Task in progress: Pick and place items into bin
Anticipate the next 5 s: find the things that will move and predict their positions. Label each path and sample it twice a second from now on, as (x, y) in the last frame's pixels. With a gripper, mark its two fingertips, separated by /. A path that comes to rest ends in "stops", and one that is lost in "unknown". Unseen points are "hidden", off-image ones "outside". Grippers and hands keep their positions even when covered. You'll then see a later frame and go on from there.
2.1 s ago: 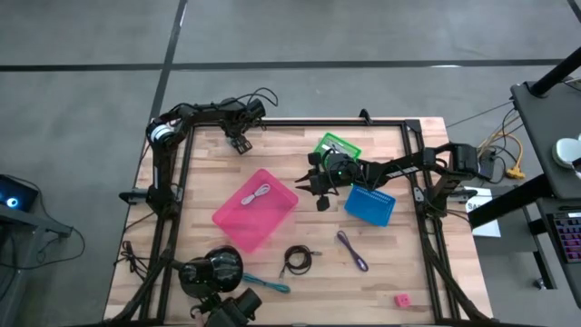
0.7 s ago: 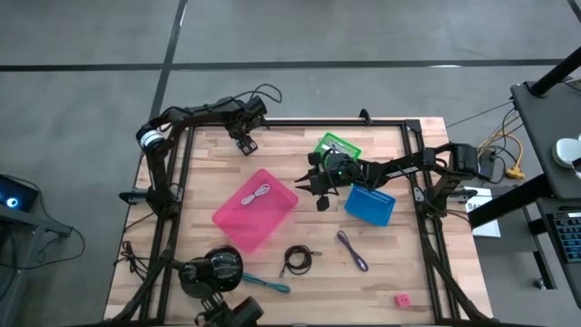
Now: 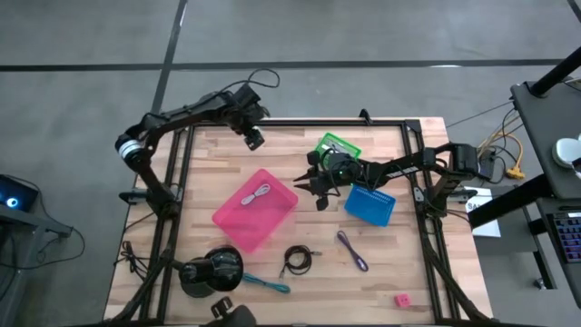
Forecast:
light blue charger plug: (257, 131) (271, 134) (273, 142) (278, 152) (279, 154) (281, 157) (282, 159) (284, 160) stops
robot's left gripper: (253, 130)/(258, 137) (269, 132)/(272, 140) (272, 138)/(274, 147) (277, 147)/(277, 157) (278, 149)/(278, 159) (281, 148)/(281, 158) (283, 152)/(282, 162) (284, 151)/(284, 162) (285, 153)/(284, 164) (285, 153)/(284, 165) (279, 149)/(278, 163)
robot's right gripper: (293, 185)/(293, 182) (290, 170)/(290, 164) (289, 170)/(289, 158) (287, 164)/(285, 152) (286, 162)/(282, 151) (287, 165)/(282, 155) (287, 164)/(282, 154) (286, 166)/(281, 157) (286, 165)/(282, 157) (285, 163)/(283, 159) (288, 160)/(286, 155)

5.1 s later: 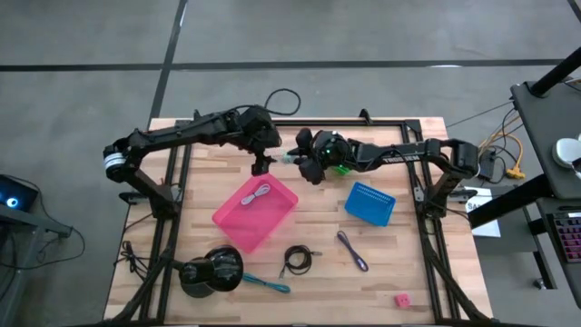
light blue charger plug: (289, 159) (304, 165) (325, 175) (345, 184) (353, 188) (358, 191) (360, 193) (360, 193) hidden hidden hidden
robot's left gripper: (276, 144)/(276, 158) (268, 129)/(270, 144) (262, 123)/(267, 137) (262, 123)/(267, 137) (262, 125)/(267, 139) (262, 125)/(267, 139) (262, 125)/(267, 139) (262, 125)/(267, 139) (263, 123)/(267, 138) (240, 129)/(243, 146) (228, 141)/(232, 156)
robot's right gripper: (289, 159)/(287, 154) (304, 169)/(303, 163) (329, 181)/(329, 175) (348, 190)/(349, 185) (361, 195)/(363, 190) (363, 197)/(365, 192) (362, 197)/(364, 192) (361, 198)/(365, 189) (351, 201)/(354, 193) (351, 207)/(354, 197) (353, 216)/(355, 207)

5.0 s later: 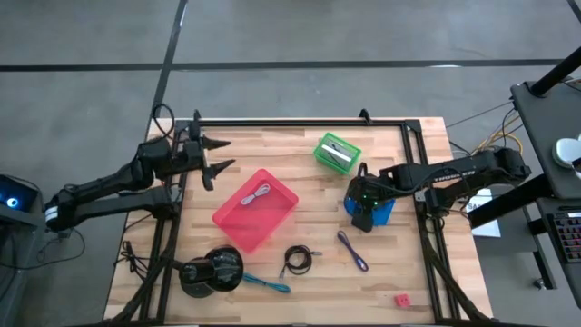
robot's right gripper: (353, 216)/(355, 207) (359, 235)/(362, 227) (377, 265)/(380, 256) (395, 295)/(392, 282) (406, 299)/(403, 286) (404, 304)/(401, 285) (405, 312)/(401, 292) (404, 308)/(400, 287) (405, 307)/(401, 288) (405, 309)/(401, 295) (403, 307)/(400, 297)

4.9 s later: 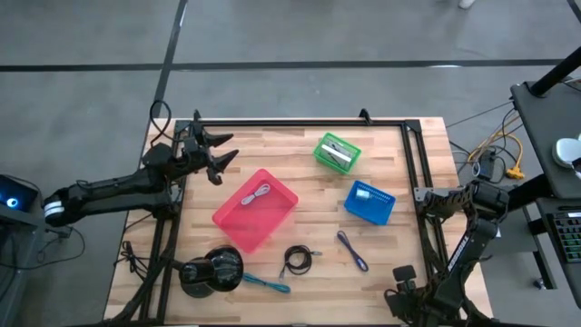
robot's right gripper: (404, 307)/(401, 297) (397, 301)/(396, 291) (397, 290)/(396, 281) (385, 270)/(384, 261) (378, 242)/(377, 233) (376, 213)/(377, 205) (376, 203)/(377, 195) (382, 204)/(383, 197) stops

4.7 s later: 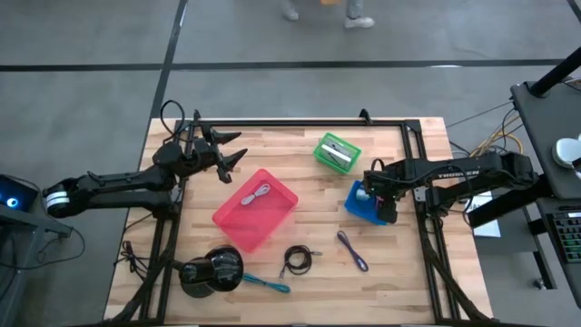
bundled purple cable: (352, 251) (352, 251) (352, 251) (352, 251) (352, 251) (352, 251) (352, 251) (352, 251) (346, 248) (339, 246) (333, 243)
robot's right gripper: (382, 206)/(383, 197) (378, 204)/(379, 195) (366, 202)/(370, 194) (361, 220)/(365, 212) (358, 238)/(364, 231) (350, 255)/(355, 247) (354, 256)/(359, 248) (354, 261)/(358, 254) (356, 261)/(358, 258) (351, 262)/(351, 262) (339, 245)/(339, 245)

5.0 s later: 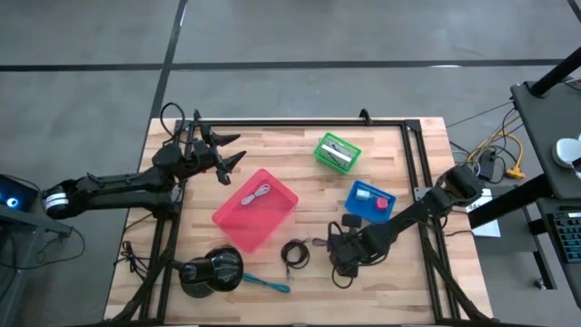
bundled purple cable: (333, 243) (310, 243) (295, 223) (286, 196) (276, 176) (273, 161) (275, 154) (276, 153) (277, 154) (274, 157) (268, 165)
robot's left gripper: (237, 134)/(243, 148) (240, 137)/(245, 151) (242, 139)/(247, 153) (249, 155)/(248, 172) (258, 154)/(258, 170) (261, 148)/(261, 165) (275, 143)/(275, 159) (274, 141)/(275, 154) (275, 147)/(275, 148) (273, 148)/(274, 149) (266, 153)/(266, 154)
robot's right gripper: (339, 245)/(339, 245) (311, 242)/(311, 241) (294, 224)/(294, 224) (284, 198)/(284, 198) (274, 174)/(274, 174) (275, 160)/(275, 160) (278, 156)/(278, 156) (279, 155)/(279, 154) (279, 155)/(279, 155) (281, 161)/(281, 158) (290, 167)/(291, 159)

